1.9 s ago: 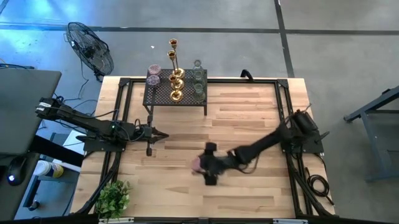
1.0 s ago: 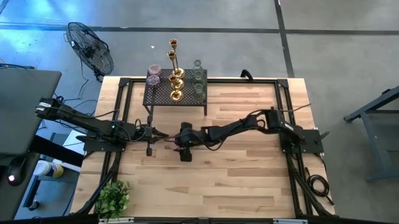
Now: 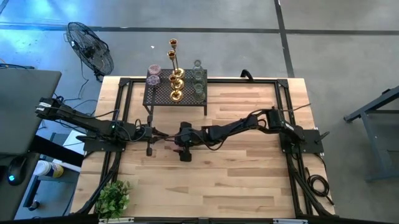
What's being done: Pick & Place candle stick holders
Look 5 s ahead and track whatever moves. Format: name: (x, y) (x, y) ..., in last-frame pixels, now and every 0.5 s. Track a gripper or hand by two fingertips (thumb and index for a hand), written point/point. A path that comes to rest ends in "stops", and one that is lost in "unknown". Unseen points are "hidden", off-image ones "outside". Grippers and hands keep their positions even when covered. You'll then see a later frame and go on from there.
pink glass candle holder: (176, 144) (176, 144) (176, 144) (176, 144) (176, 144) (176, 144) (171, 141) (160, 121) (155, 101) (152, 91) (153, 93)
robot's left gripper: (168, 136)/(168, 136) (169, 138)/(169, 138) (173, 142)/(173, 143) (172, 140)/(172, 153) (177, 137)/(178, 151) (178, 138)/(179, 152) (177, 139)/(178, 150) (162, 112)/(166, 123) (150, 92)/(157, 101) (150, 90)/(158, 97) (151, 90)/(159, 96)
robot's right gripper: (173, 151)/(174, 138) (185, 150)/(185, 139) (200, 142)/(200, 142) stops

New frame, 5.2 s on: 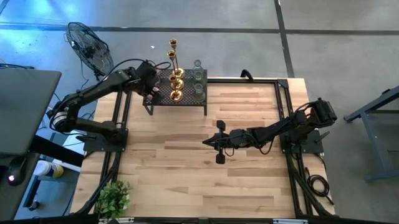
robot's left gripper: (151, 89)/(160, 97) (150, 86)/(159, 94) (150, 81)/(157, 89) (153, 103)/(154, 105) (164, 117)/(164, 117) (162, 120)/(162, 120) (158, 120)/(158, 120) stops
robot's right gripper: (202, 143)/(202, 143) (202, 143)/(202, 143) (202, 143)/(202, 143) (202, 143)/(202, 143) (209, 137)/(209, 137) (233, 125)/(233, 125) (241, 119)/(241, 119) (243, 113)/(243, 113) (248, 112)/(248, 112) (252, 111)/(252, 111) (252, 111)/(252, 111)

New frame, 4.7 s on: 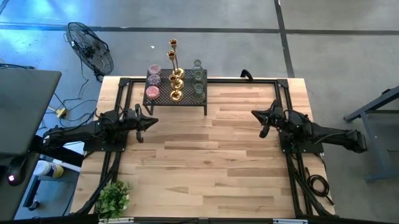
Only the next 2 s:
human hand: outside outside (0, 190)/(4, 179) (0, 181)/(8, 170) (1, 174)/(11, 162)

